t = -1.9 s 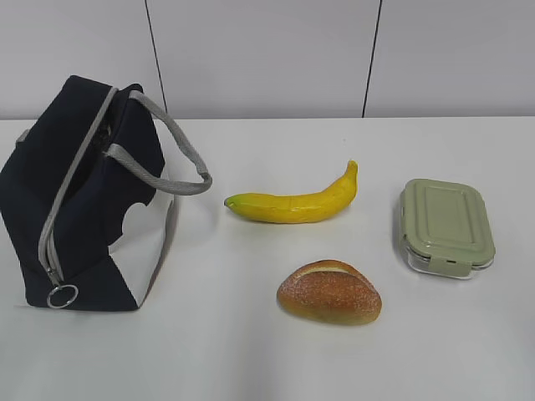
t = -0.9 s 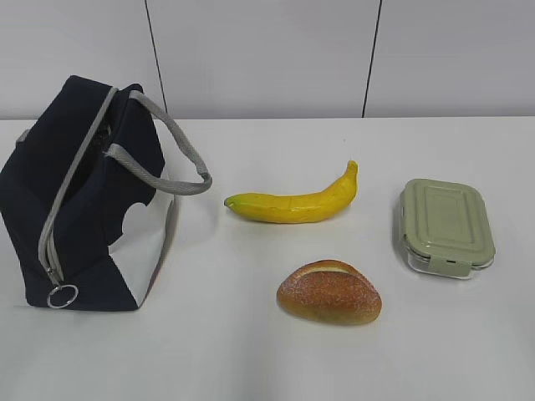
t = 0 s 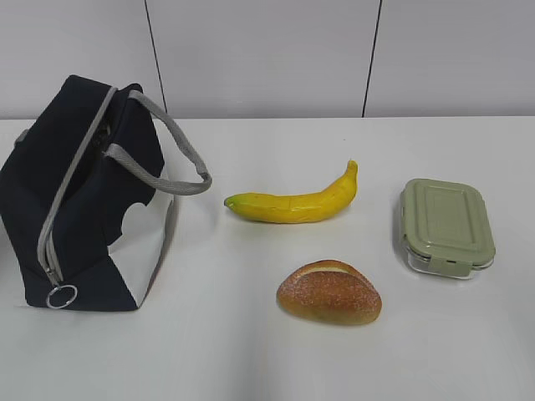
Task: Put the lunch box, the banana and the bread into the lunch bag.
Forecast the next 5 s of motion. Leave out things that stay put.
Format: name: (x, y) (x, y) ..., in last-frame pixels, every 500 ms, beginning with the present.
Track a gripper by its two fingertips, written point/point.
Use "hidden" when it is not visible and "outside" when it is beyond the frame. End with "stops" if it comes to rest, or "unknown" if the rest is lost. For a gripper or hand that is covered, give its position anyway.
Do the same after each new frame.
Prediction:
navy and white lunch bag: (92, 196) (92, 196) (90, 195) (94, 193) (98, 191) (110, 187) (123, 181) (140, 165) (140, 161) stops
robot's left gripper: outside (14, 107)/(52, 98) (54, 131)/(66, 128) (66, 126)/(66, 126) (80, 122)/(81, 122) (92, 117)/(92, 117) (105, 101)/(105, 101) (115, 83)/(115, 83) (119, 79)/(119, 79) stops
robot's right gripper: outside outside outside outside outside outside (522, 224)/outside (495, 216)/(531, 233) (471, 208)/(509, 226) (458, 220)/(488, 242) (446, 231)/(472, 251)

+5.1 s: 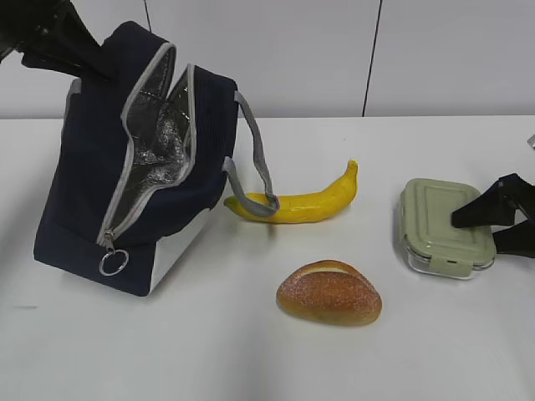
navy and white lunch bag: (139, 160) (139, 160) (139, 160) (139, 160) (142, 159) (142, 156) (130, 160) (132, 159) (144, 160) (157, 161) (162, 163)
green-lidded lunch box: (446, 228) (440, 227) (436, 222) (431, 155) (350, 64) (231, 61) (197, 121) (169, 166) (168, 178) (170, 187) (168, 192)
robot's left gripper: (121, 78)/(121, 78) (121, 78)/(121, 78) (121, 78)/(121, 78) (121, 78)/(121, 78) (125, 74)/(125, 74) (129, 71)/(129, 71) (135, 69)/(135, 69) (153, 65)/(153, 65) (153, 64)/(153, 64) (141, 64)/(141, 64) (125, 72)/(125, 72)
robot's right gripper: (444, 232)/(468, 253) (439, 227)/(454, 242) (439, 224)/(453, 238) (442, 156)/(455, 172) (348, 45)/(364, 68) (233, 44)/(257, 69) (189, 109)/(217, 123) (129, 146)/(160, 157) (121, 149)/(153, 159) (123, 151)/(157, 158) (139, 122)/(175, 120)

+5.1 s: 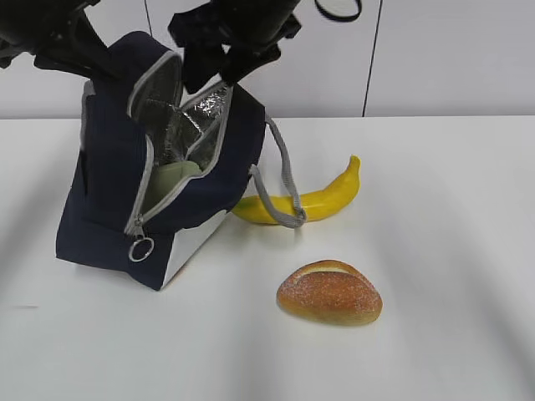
navy and white lunch bag: (160, 164) (148, 167) (138, 170) stops
green-lidded lunch box: (165, 192) (151, 196) (142, 200) stops
yellow banana: (300, 201) (300, 201) (300, 201) (300, 201) (300, 201) (297, 201) (292, 197) (298, 192) (313, 182) (335, 111) (260, 61)
robot's left gripper: (119, 75)/(119, 75) (95, 85)/(96, 85) (85, 98)/(85, 98) stops
robot's right gripper: (166, 99)/(200, 93) (236, 62)/(272, 54) (296, 165)/(335, 163) (295, 178)/(330, 186) (270, 193)/(308, 213) (281, 199)/(316, 221) (279, 199)/(313, 220) (288, 195)/(312, 210) (313, 174)/(335, 183) (339, 107)/(363, 110) (255, 31)/(279, 43)

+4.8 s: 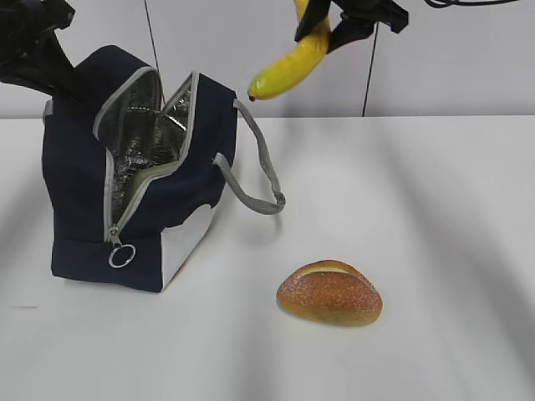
navy and white lunch bag: (138, 170) (143, 170) (148, 169) stops
yellow banana: (296, 57) (183, 71) (178, 144) (176, 149) (174, 154) stops
robot's left gripper: (84, 98)/(85, 98) (90, 95)/(90, 95) (93, 90)/(93, 90) stops
robot's right gripper: (287, 51)/(311, 60) (167, 47)/(196, 58) (155, 123)/(184, 127) (153, 138)/(191, 143) (151, 35)/(195, 41) (265, 153)/(303, 139) (321, 301)/(348, 271) (335, 297)/(348, 258) (327, 314)/(334, 265) (316, 322)/(323, 280) (327, 319)/(330, 293)

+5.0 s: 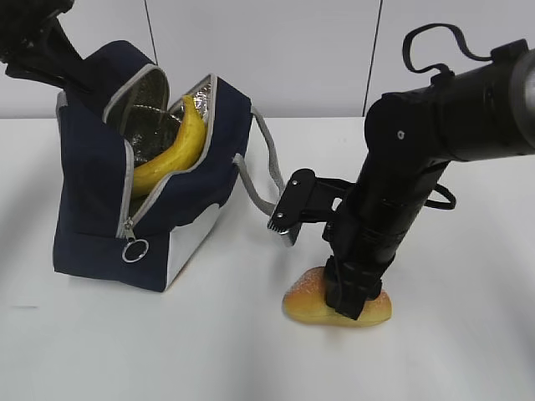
navy and white lunch bag: (150, 168) (150, 168) (150, 168) (150, 168) (150, 168) (149, 168) (149, 169) (149, 169) (148, 169) (179, 170) (266, 145)
green-lidded lunch box: (149, 200) (149, 200) (149, 200) (149, 200) hidden (149, 200) (149, 200) (149, 200) (149, 200) hidden (274, 174)
yellow banana: (174, 154) (174, 154) (174, 154) (174, 154) (174, 154) (173, 153) (172, 153) (172, 153) (170, 152) (193, 153) (266, 127)
brown bread roll: (337, 297) (340, 215) (242, 101) (170, 124) (156, 161) hidden hidden hidden hidden hidden hidden
robot's left gripper: (95, 89)/(95, 89) (95, 89)/(95, 89) (96, 89)/(96, 89) (96, 89)/(96, 89) (96, 89)/(96, 89) (96, 92)/(96, 92) (96, 92)/(96, 92) (96, 92)/(96, 92) (96, 92)/(96, 92) (113, 88)/(113, 88) (195, 66)/(195, 66)
robot's right gripper: (323, 317)/(327, 291) (332, 236)/(337, 210) (229, 111)/(246, 94) (149, 132)/(167, 118) (131, 137)/(166, 111) (208, 49)/(251, 50) (228, 133)/(262, 147) (206, 123)/(231, 143) (212, 140)/(218, 144) (221, 128)/(223, 130) (323, 88)/(326, 89)

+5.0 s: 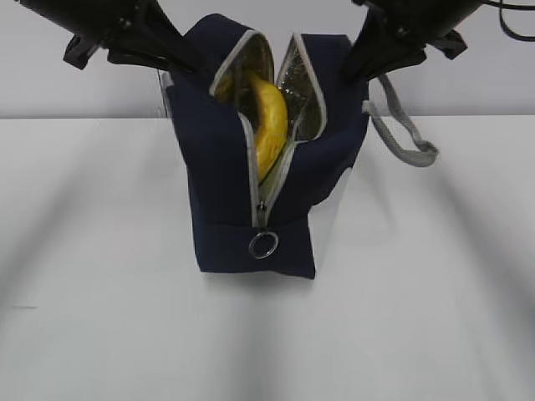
green-lidded lunch box: (274, 174) (275, 168) (278, 160) (282, 162) stops
yellow banana: (266, 127) (264, 120) (260, 116) stops
robot's left gripper: (195, 66)/(195, 66) (218, 70)/(218, 70) (226, 79)/(226, 79) (224, 75)/(224, 75) (221, 87)/(230, 77) (177, 77)/(203, 49) (126, 50)/(157, 24) (99, 44)/(132, 16) (91, 51)/(124, 28) (87, 50)/(120, 29) (87, 47)/(121, 27)
robot's right gripper: (323, 88)/(326, 89) (318, 88)/(320, 89) (303, 79)/(305, 80) (316, 97)/(319, 98) (312, 99)/(328, 103) (330, 64)/(357, 67) outside/(402, 2) (359, 50)/(392, 42) (368, 143)/(405, 130) (348, 168)/(382, 153) (291, 266)/(313, 244)

